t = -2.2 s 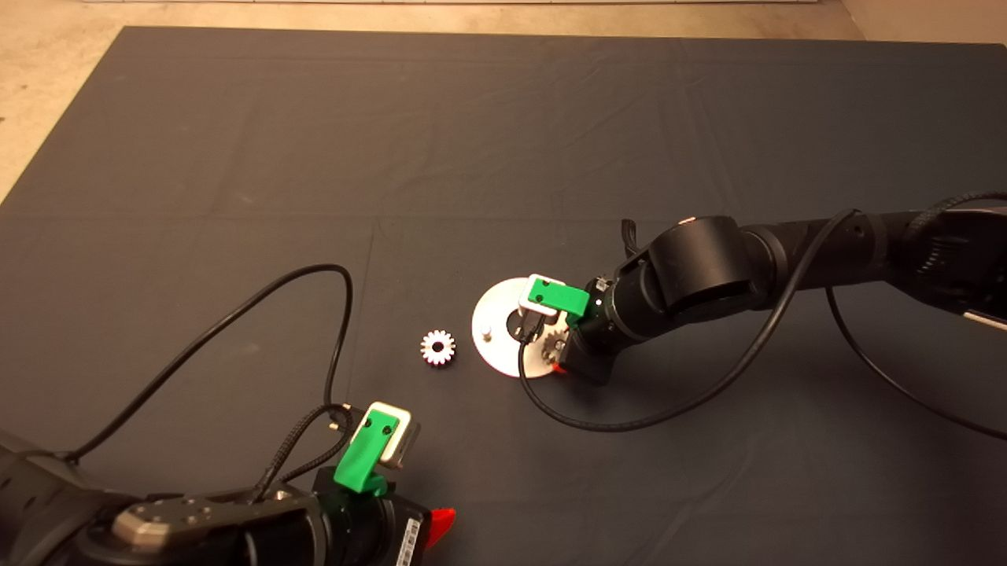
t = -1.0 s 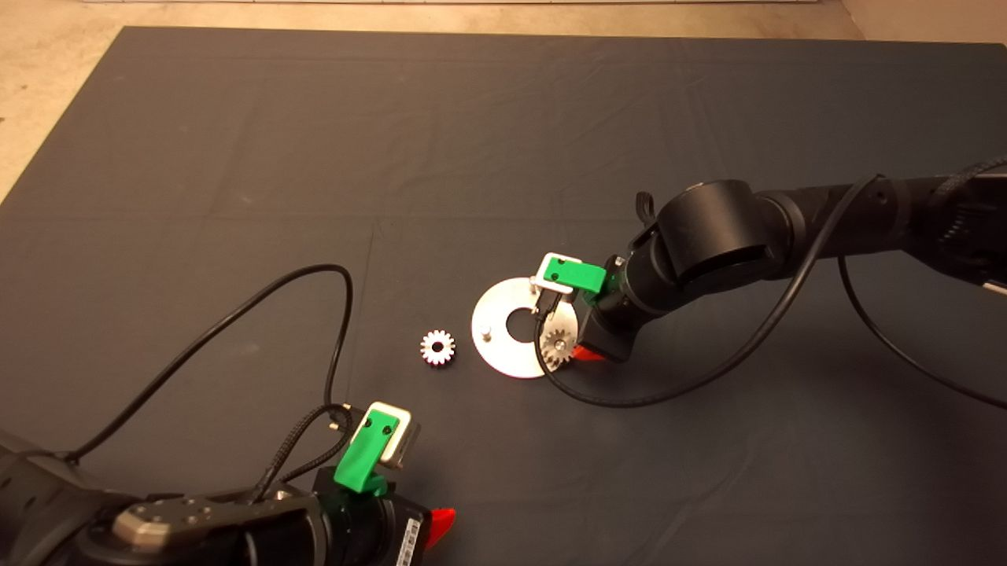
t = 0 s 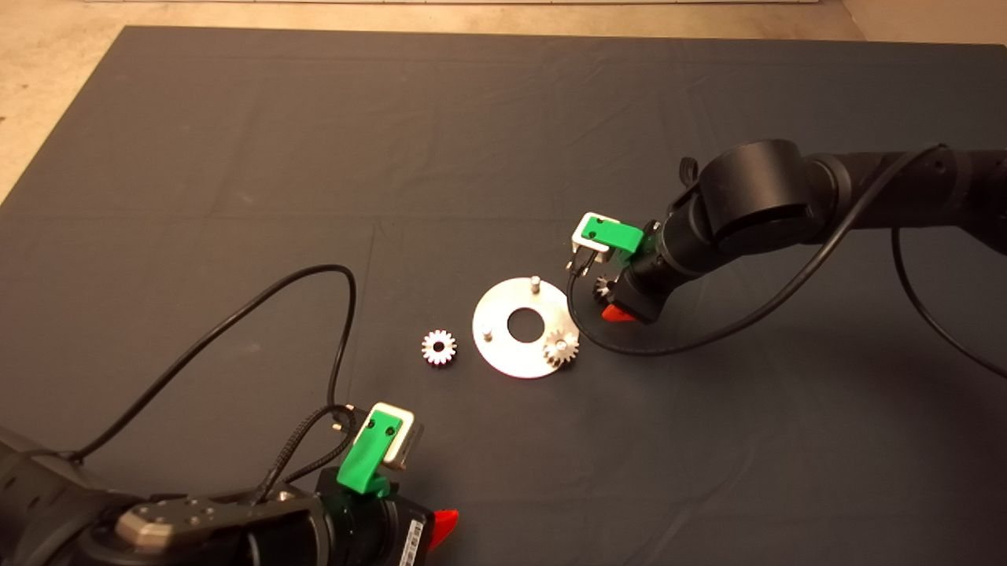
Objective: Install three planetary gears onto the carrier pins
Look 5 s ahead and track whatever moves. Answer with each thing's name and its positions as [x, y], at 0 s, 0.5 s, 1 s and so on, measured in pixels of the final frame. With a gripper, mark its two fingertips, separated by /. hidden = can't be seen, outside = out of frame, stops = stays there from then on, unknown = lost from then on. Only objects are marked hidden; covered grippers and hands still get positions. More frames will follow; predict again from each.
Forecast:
robot's right gripper: [608, 320]/[628, 281] [607, 300]/[629, 265] [632, 293]/[657, 261] [620, 295]/[644, 262] [608, 303]/[632, 271] [605, 316]/[628, 284] [600, 311]/[624, 280] [601, 309]/[625, 279] [603, 307]/[623, 281] [605, 306]/[622, 284] [609, 312]/[622, 294]

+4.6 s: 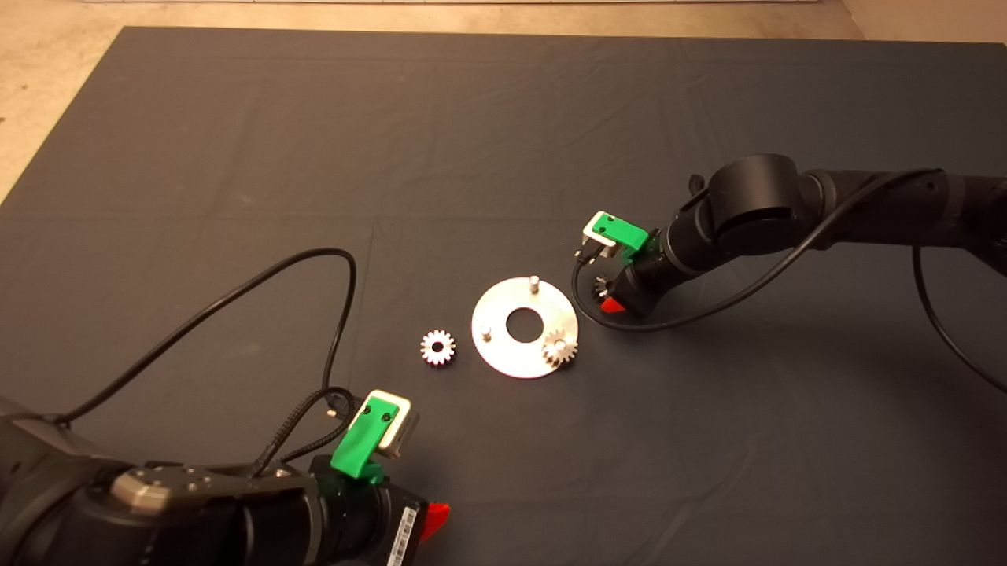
small silver gear: [607, 289] [607, 289] [607, 289] [607, 289] [606, 289] [604, 290] [602, 291] [601, 291] [601, 291] [600, 283] [598, 259]
robot's right gripper: [607, 307]/[622, 286] [609, 312]/[622, 294] [607, 309]/[620, 291] [605, 308]/[618, 290] [599, 310]/[615, 288] [596, 310]/[613, 287] [594, 309]/[609, 286] [597, 306]/[608, 287] [597, 305]/[608, 288] [598, 303]/[609, 286] [599, 260]/[611, 242]

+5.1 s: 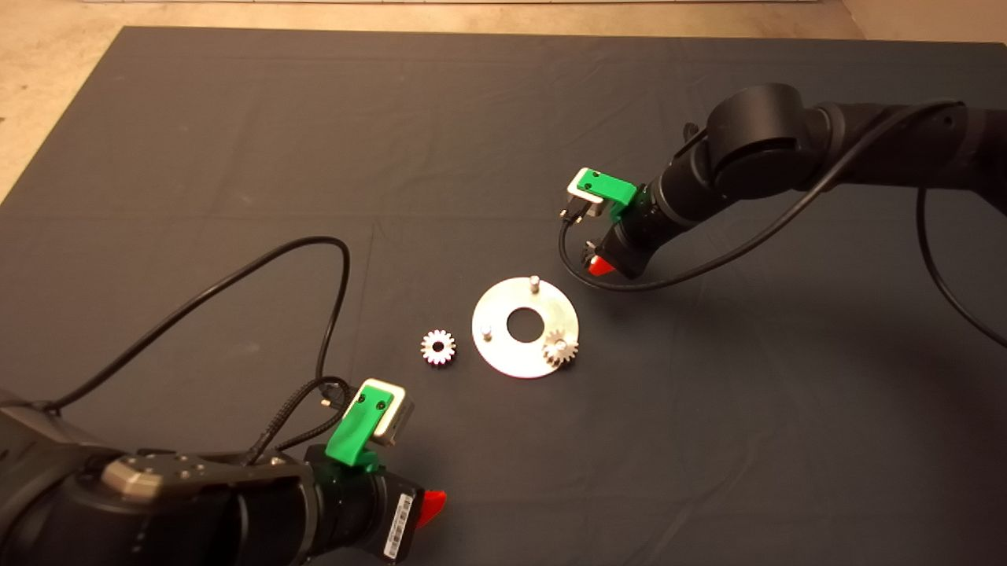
small silver gear: [598, 253] [592, 255] [570, 259] [563, 264] [559, 268] [552, 278] [545, 289] [542, 285] [537, 276] stops
robot's right gripper: [596, 268]/[607, 250] [593, 271]/[604, 252] [567, 274]/[578, 254] [568, 276]/[579, 256] [558, 284]/[568, 264] [546, 299]/[556, 279] [542, 306]/[551, 286] [538, 303]/[547, 283] [535, 291]/[545, 272] stops

